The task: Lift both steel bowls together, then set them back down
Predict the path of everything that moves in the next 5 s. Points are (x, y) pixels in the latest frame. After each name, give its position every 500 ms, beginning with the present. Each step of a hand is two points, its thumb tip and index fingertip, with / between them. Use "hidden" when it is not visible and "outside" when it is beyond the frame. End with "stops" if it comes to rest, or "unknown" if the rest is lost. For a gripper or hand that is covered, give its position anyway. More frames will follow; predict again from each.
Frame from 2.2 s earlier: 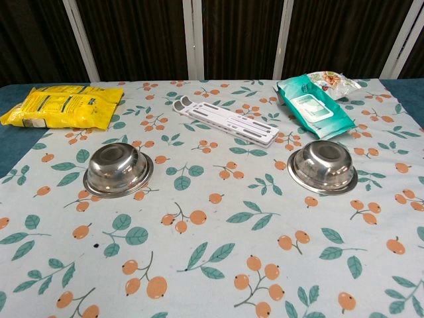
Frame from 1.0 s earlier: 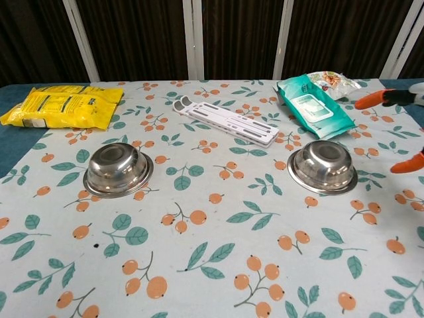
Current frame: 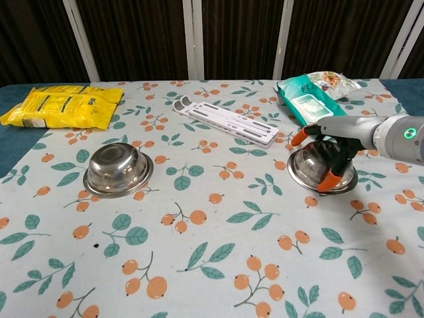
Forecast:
steel bowl: (118, 170) (118, 170) (118, 170) (118, 170) (118, 170) (118, 170) (118, 170) (118, 170) (118, 168) (125, 127) (108, 53)
steel bowl: (323, 168) (325, 170) (322, 172) (324, 161) (365, 123) (393, 113) (412, 107) (420, 102) (423, 94) (417, 69) (384, 34)
left robot hand: outside outside outside outside (0, 138)/(21, 75) (47, 161)/(80, 101) (93, 182)/(124, 126) (112, 192)/(143, 143) (120, 188)/(145, 147) (128, 138)/(143, 100) (114, 48)/(117, 28)
right robot hand: (319, 189)/(292, 144) (327, 189)/(303, 147) (324, 191)/(301, 149) (327, 180)/(303, 138) (368, 142)/(344, 99) (397, 133)/(373, 89) (418, 128)/(395, 84) (423, 122)/(403, 79) (423, 115)/(415, 71) (420, 88)/(409, 46) (386, 38)/(381, 12)

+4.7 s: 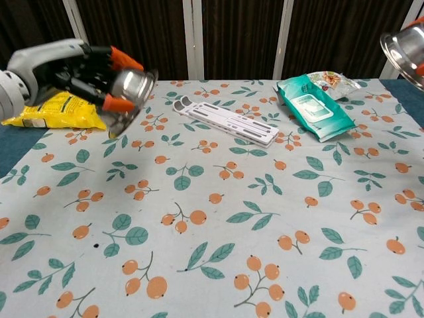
steel bowl: (129, 101) (94, 21) (141, 38) (171, 42) (187, 45) (194, 46) (185, 43) (188, 44) (186, 40) (146, 49) (99, 106)
steel bowl: (413, 54) (365, 21) (296, 27) (265, 37) (239, 40) (229, 44) (234, 42) (232, 43) (244, 39) (289, 48) (330, 93)
left robot hand: (133, 106)/(142, 69) (101, 9)/(101, 0) (151, 38)/(142, 0) (182, 49)/(169, 0) (198, 58)/(182, 0) (206, 63)/(188, 2) (198, 59)/(181, 1) (201, 61)/(184, 1) (199, 54)/(182, 1) (159, 64)/(150, 8) (112, 117)/(112, 70)
right robot hand: (417, 72)/(401, 30) (365, 15)/(368, 0) (298, 16)/(304, 0) (264, 30)/(270, 1) (236, 27)/(245, 5) (223, 27)/(234, 10) (229, 25)/(239, 10) (227, 27)/(238, 11) (241, 21)/(250, 5) (291, 48)/(282, 15) (338, 109)/(310, 64)

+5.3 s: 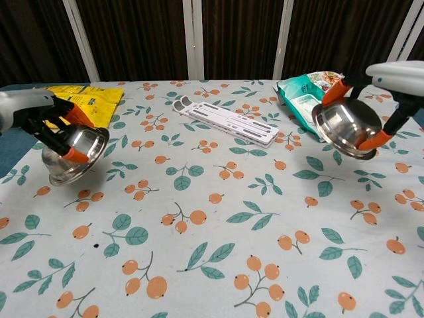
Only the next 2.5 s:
steel bowl: (75, 154) (110, 165) (123, 170) stops
steel bowl: (346, 129) (345, 153) (345, 165) stops
left robot hand: (87, 160)/(93, 127) (120, 168)/(125, 128) (130, 164)/(136, 111) (102, 133)/(113, 77) outside outside
right robot hand: (359, 148)/(323, 103) (359, 171)/(321, 130) (358, 179)/(318, 133) (373, 145)/(340, 88) outside outside

